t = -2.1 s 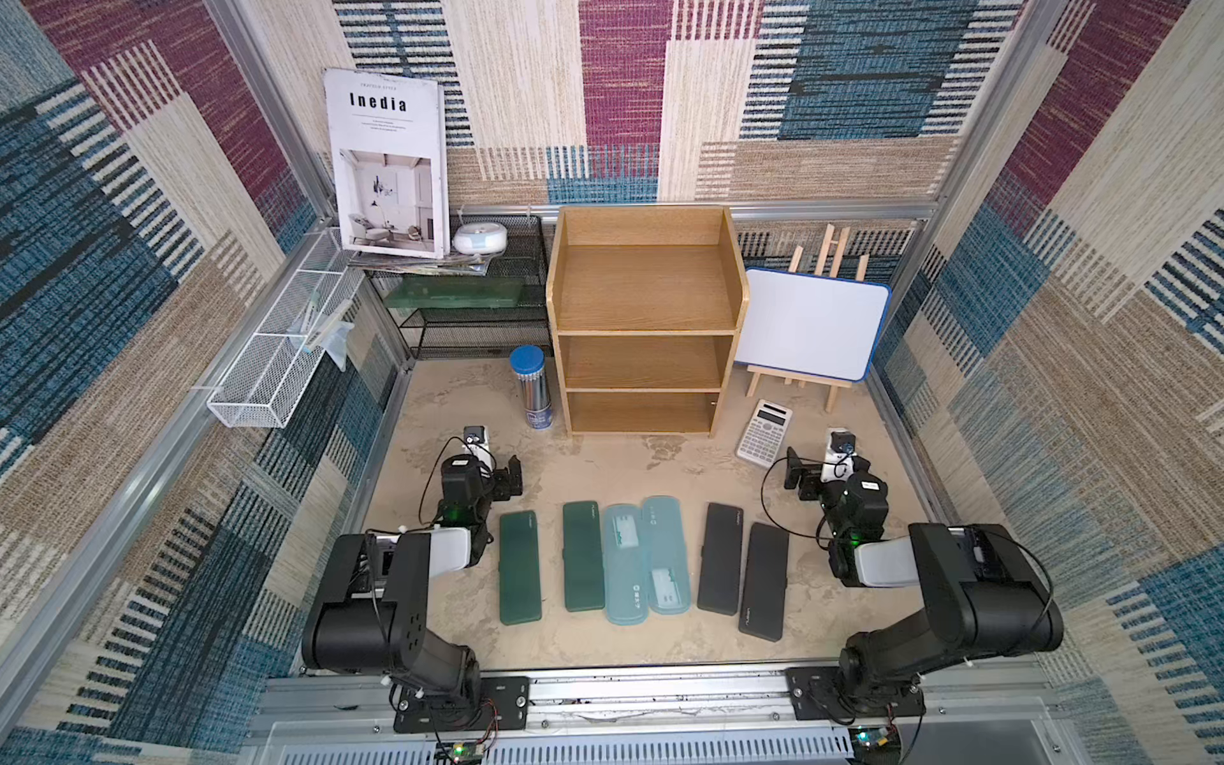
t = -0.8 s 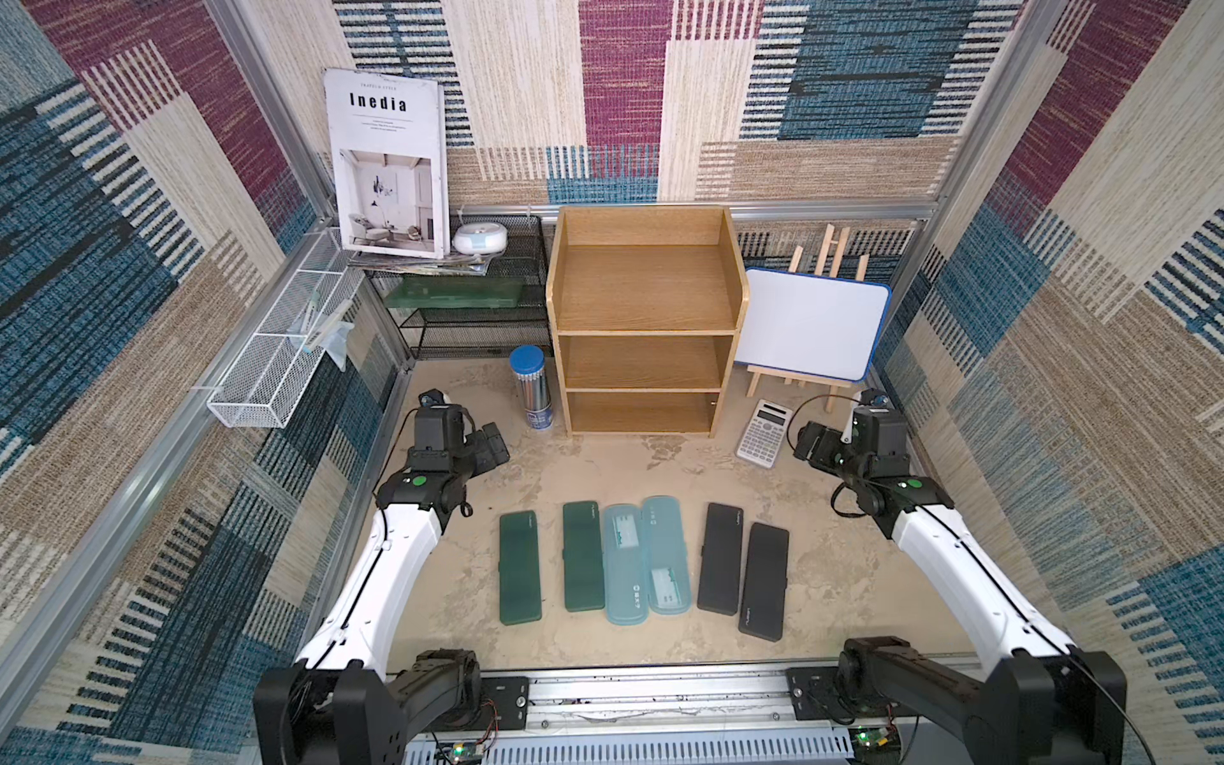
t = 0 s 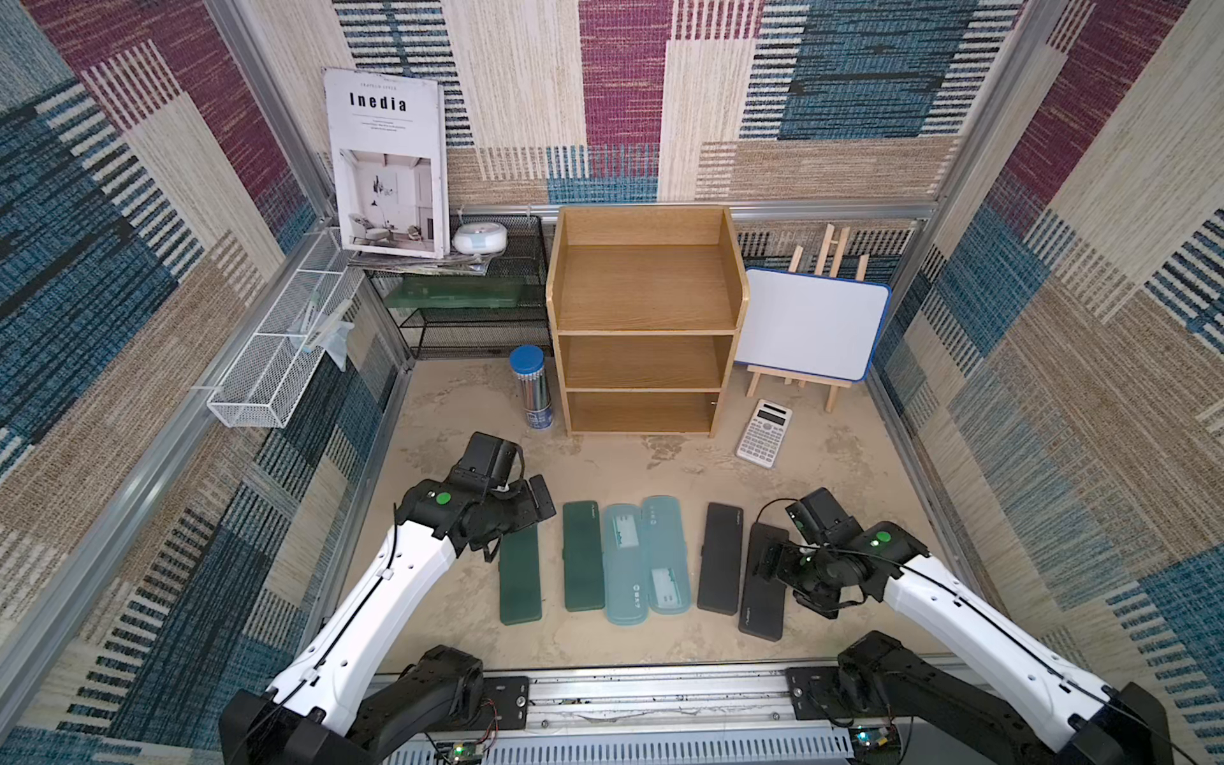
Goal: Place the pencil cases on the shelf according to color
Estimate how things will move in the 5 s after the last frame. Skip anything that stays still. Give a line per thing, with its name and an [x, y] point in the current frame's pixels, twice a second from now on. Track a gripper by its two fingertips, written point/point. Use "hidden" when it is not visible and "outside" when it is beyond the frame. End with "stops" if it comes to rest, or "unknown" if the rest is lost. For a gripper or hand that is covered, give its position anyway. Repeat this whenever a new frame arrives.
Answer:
black pencil case: [763, 581] [763, 581] [768, 584] [771, 575] [767, 531] [753, 468] [737, 413] [706, 318] [713, 283] [682, 289] [671, 293]
robot's left gripper: [499, 525]/[549, 502] [509, 528]/[560, 506] [515, 528]/[565, 506] [516, 528]/[566, 506] [516, 523]/[566, 501] [518, 518]/[568, 494] [521, 510]/[570, 487] [525, 498]/[575, 475] stops
robot's right gripper: [754, 574]/[797, 600] [742, 587]/[788, 609] [745, 598]/[792, 618] [750, 591]/[786, 606] [745, 547]/[783, 562] [728, 492]/[768, 501] [713, 441]/[752, 447] [679, 345]/[717, 350] [684, 306]/[719, 314] [666, 295]/[704, 304] [676, 270]/[716, 283]

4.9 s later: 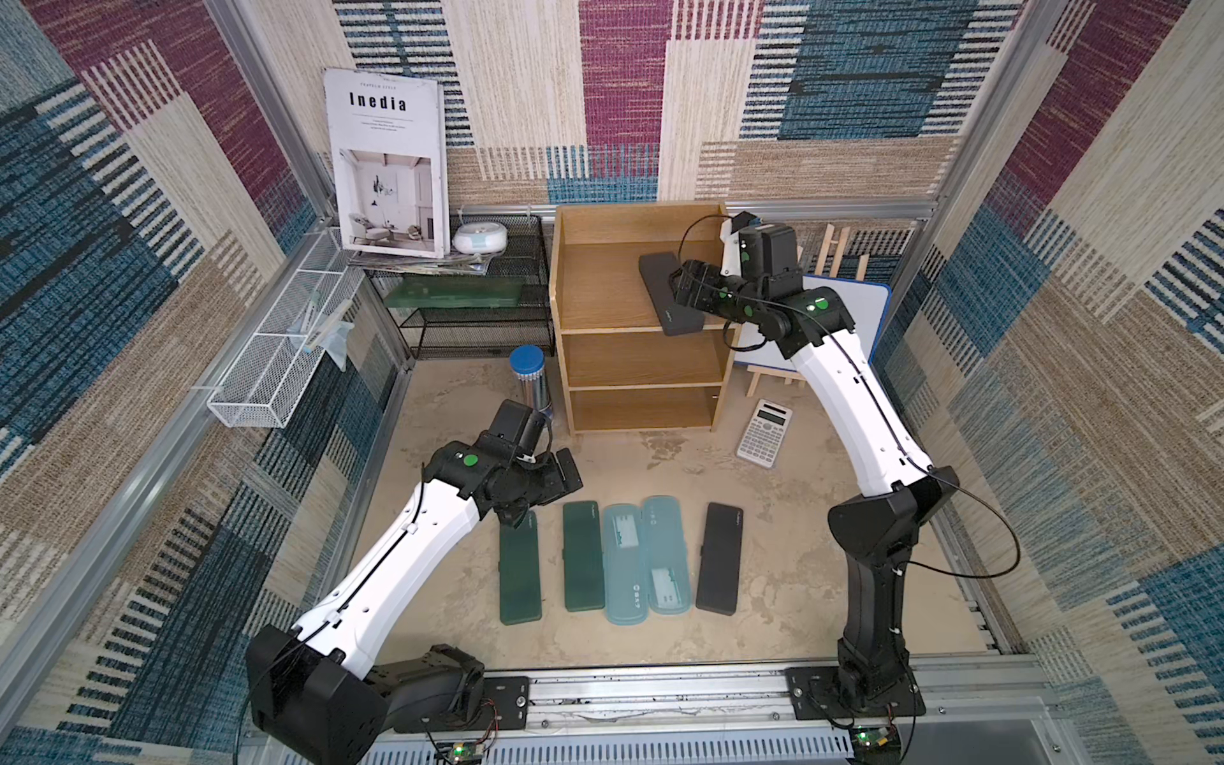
black pencil case: [719, 558] [719, 558] [719, 558] [719, 558] [719, 558] [732, 556] [735, 555] [737, 555] [731, 541] [700, 461] [651, 356]
robot's left gripper: [529, 503]/[578, 479] [512, 510]/[564, 489] [507, 507]/[560, 494] [501, 511]/[554, 505] [507, 499]/[561, 498] [507, 500]/[561, 500] [508, 500]/[562, 500] [509, 500]/[562, 500] [508, 486]/[562, 486] [510, 462]/[563, 461] [520, 466]/[571, 464]
robot's right gripper: [669, 278]/[709, 291] [692, 342]/[745, 344] [726, 473]/[776, 474] [718, 566]/[760, 573] [693, 572]/[740, 577] [723, 578]/[773, 583] [720, 588]/[770, 590] [723, 593]/[768, 594] [719, 581]/[756, 580] [689, 505]/[726, 499] [634, 383]/[673, 376]

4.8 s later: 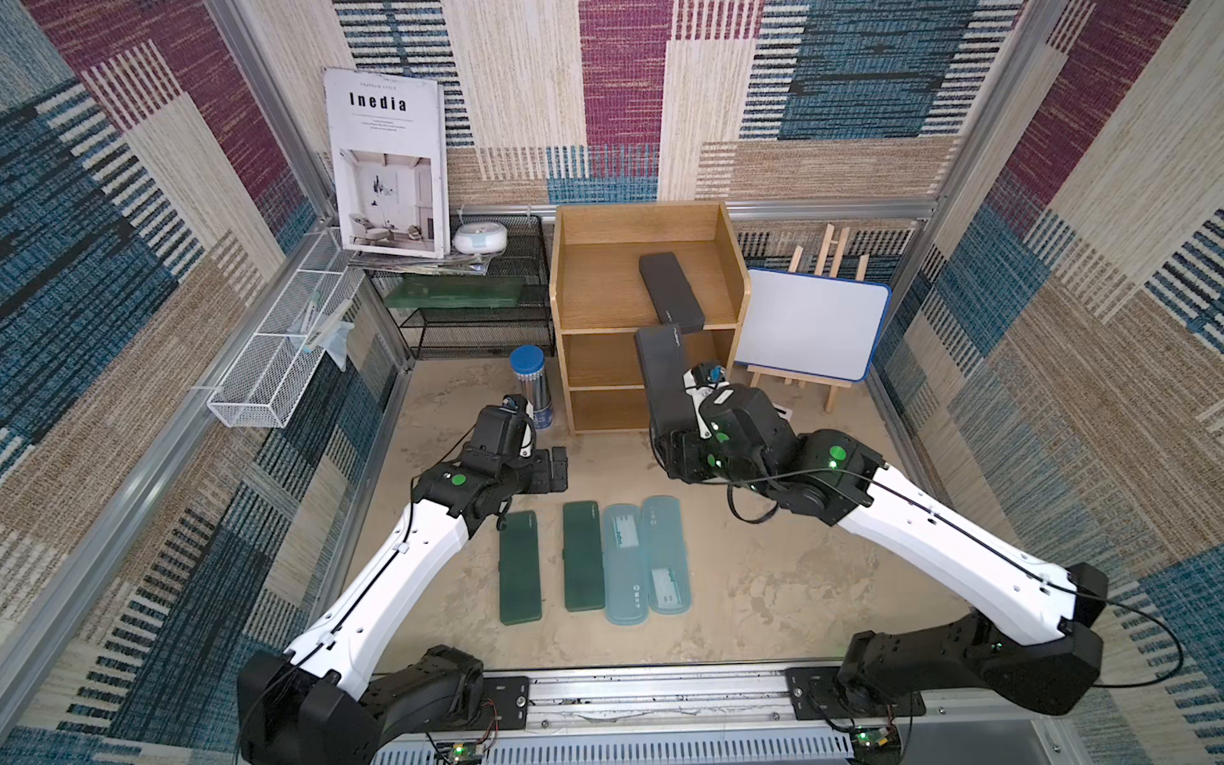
black pencil case: [667, 396] [633, 311] [617, 279] [615, 283] stops
robot's right gripper: [657, 441]/[697, 433] [619, 346]/[657, 339] [606, 318]/[642, 311] [598, 311]/[648, 305] [621, 303]/[674, 293] [681, 453]/[727, 441] [680, 554]/[725, 544] [673, 579]/[719, 569] [686, 573]/[734, 564] [682, 568]/[728, 560] [658, 573]/[704, 564]

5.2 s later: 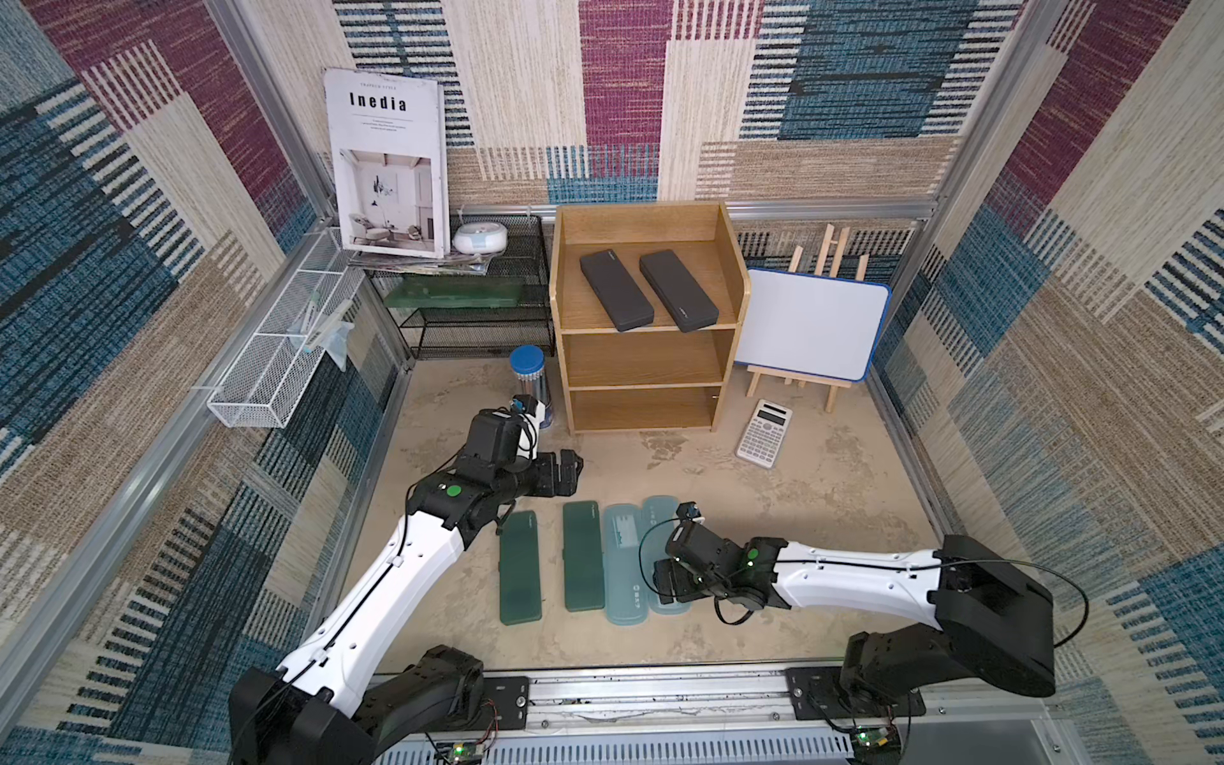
translucent light blue pencil case: [665, 555] [665, 553] [683, 553] [683, 553] [685, 552] [690, 551] [696, 530] [698, 448] [683, 384] [669, 358] [666, 358]
robot's right gripper: [655, 580]/[702, 570] [649, 576]/[696, 566] [684, 576]/[733, 568] [694, 594]/[741, 584] [682, 608]/[730, 594] [684, 595]/[724, 584] [696, 584]/[733, 577] [695, 504]/[735, 500] [668, 411]/[707, 408] [657, 393]/[695, 389] [655, 388]/[701, 384]

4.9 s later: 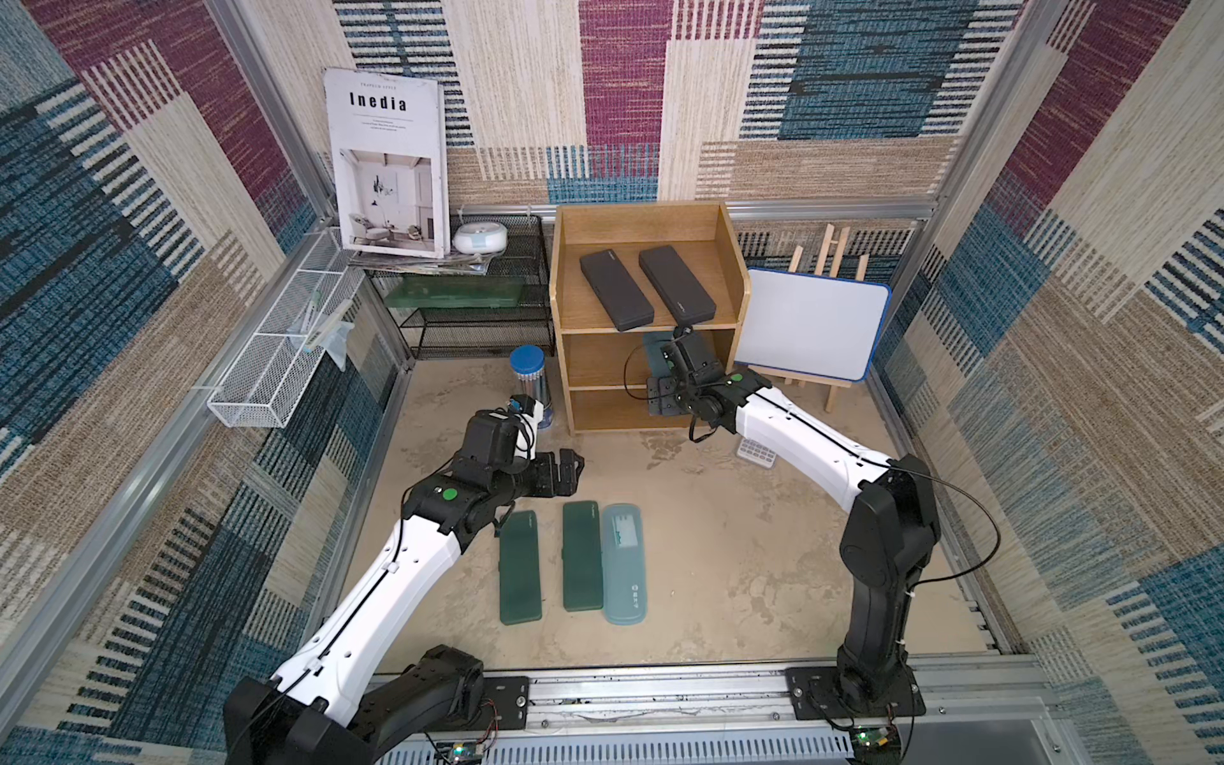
translucent light blue pencil case: [624, 562] [624, 562] [624, 562] [624, 562] [624, 562] [624, 562] [624, 562] [634, 559] [641, 557] [641, 557] [651, 552]
robot's right gripper: [654, 392]/[699, 388] [673, 403]/[716, 400] [672, 417]/[687, 416] [668, 398]/[690, 397] [654, 502]/[697, 491] [626, 594]/[672, 578] [606, 600]/[654, 585] [630, 597]/[680, 585] [649, 600]/[696, 580] [639, 604]/[684, 579] [656, 595]/[688, 580]

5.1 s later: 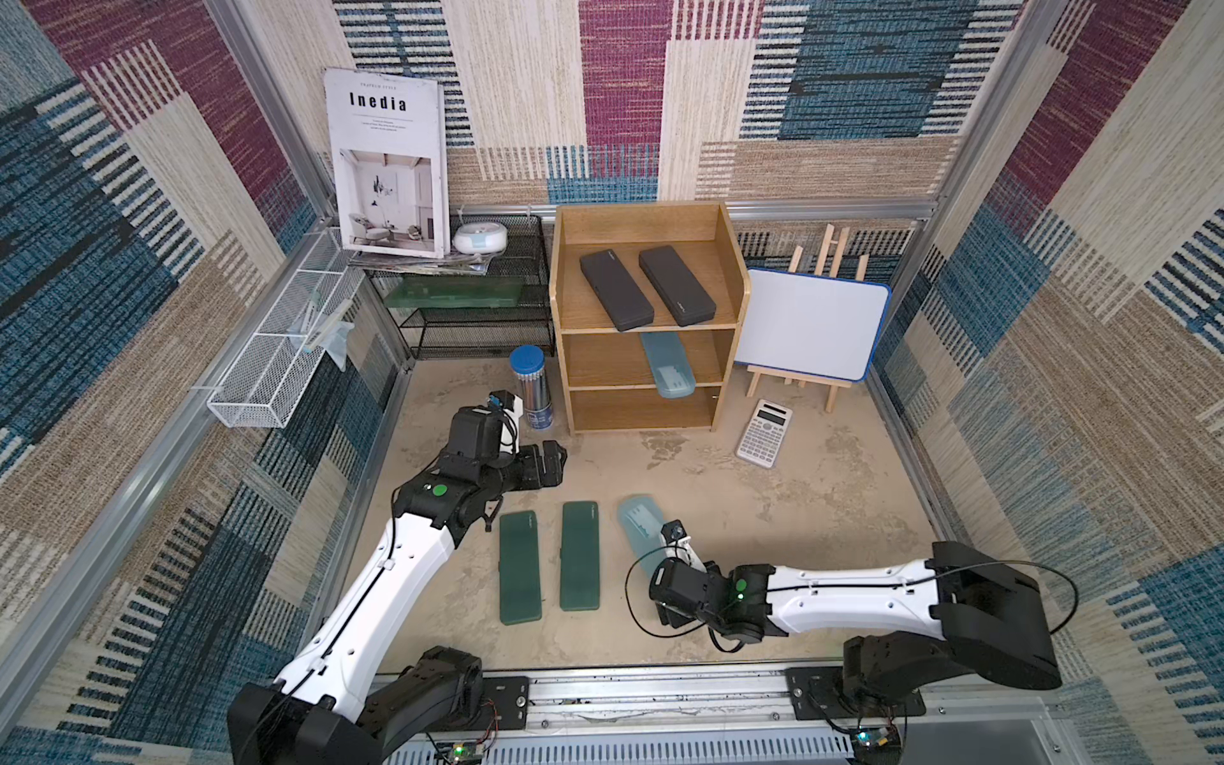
translucent light blue pencil case: [652, 551] [654, 448] [628, 383] [612, 360] [610, 360] [612, 363] [610, 356] stops
robot's left gripper: [517, 458]/[565, 454] [516, 458]/[565, 454] [519, 458]/[567, 454] [522, 459]/[569, 454] [522, 459]/[569, 454] [522, 459]/[569, 454] [521, 460]/[569, 454] [522, 461]/[569, 456] [541, 513]/[589, 506] [554, 573]/[605, 570] [610, 561]/[661, 566]
robot's right gripper: [656, 591]/[690, 577] [645, 485]/[684, 479] [610, 406]/[647, 402] [604, 397]/[646, 392] [611, 393]/[656, 387] [641, 431]/[666, 426] [620, 417]/[635, 415] [614, 407]/[635, 404] [653, 482]/[695, 473] [664, 548]/[707, 537] [685, 540]/[729, 533]

